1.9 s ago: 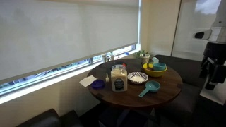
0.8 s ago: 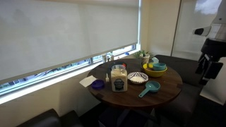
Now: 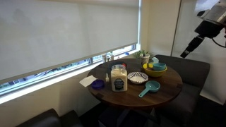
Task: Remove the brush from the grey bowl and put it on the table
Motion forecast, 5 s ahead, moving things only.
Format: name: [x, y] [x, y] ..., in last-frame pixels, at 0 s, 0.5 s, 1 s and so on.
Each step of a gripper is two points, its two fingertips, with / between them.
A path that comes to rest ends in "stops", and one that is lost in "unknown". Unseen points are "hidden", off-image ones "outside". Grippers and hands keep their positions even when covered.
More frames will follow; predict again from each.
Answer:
gripper: [184, 54]/[182, 57] [184, 54]/[182, 57] [173, 53]/[168, 54] [153, 48]/[147, 49] [145, 44]/[138, 45] [142, 44]/[134, 44] [142, 45]/[134, 45] [133, 55]/[125, 56] [127, 63]/[119, 64] [125, 62]/[117, 63] [124, 62]/[116, 63]

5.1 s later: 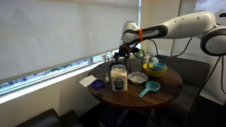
brush with red handle and white bristles: [121, 66] [121, 66] hidden hidden hidden hidden hidden hidden hidden [118, 67] [118, 63]
gripper: [124, 62]/[116, 63] [124, 65]/[116, 66] [125, 67]/[119, 68] [123, 68]/[122, 68] [121, 64]/[121, 64] [121, 63]/[117, 63] [123, 64]/[115, 64] [123, 67]/[115, 67] [121, 67]/[117, 67] [119, 67]/[118, 68] [118, 62]/[117, 62]

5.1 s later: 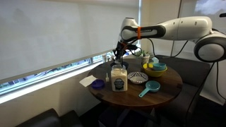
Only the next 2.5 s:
brush with red handle and white bristles: [118, 60] [120, 52] [132, 49] [142, 54] [144, 59] [144, 60]
gripper: [118, 60]/[117, 60] [121, 50]/[120, 50] [133, 49]/[131, 48] [142, 52]/[141, 52] [146, 57]/[143, 56] [144, 48]/[138, 45]

